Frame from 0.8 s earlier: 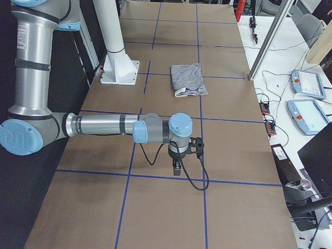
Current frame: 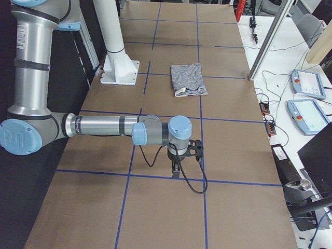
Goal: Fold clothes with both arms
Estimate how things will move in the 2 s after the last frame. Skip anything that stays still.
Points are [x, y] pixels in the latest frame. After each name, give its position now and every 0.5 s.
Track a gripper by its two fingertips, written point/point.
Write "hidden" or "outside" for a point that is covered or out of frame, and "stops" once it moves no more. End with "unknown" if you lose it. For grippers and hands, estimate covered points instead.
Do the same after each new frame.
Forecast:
robot's right gripper: [175, 157]/[175, 174] [172, 160]/[171, 178] [171, 162]/[170, 180] [170, 163]/[168, 181] [168, 163]/[167, 181]

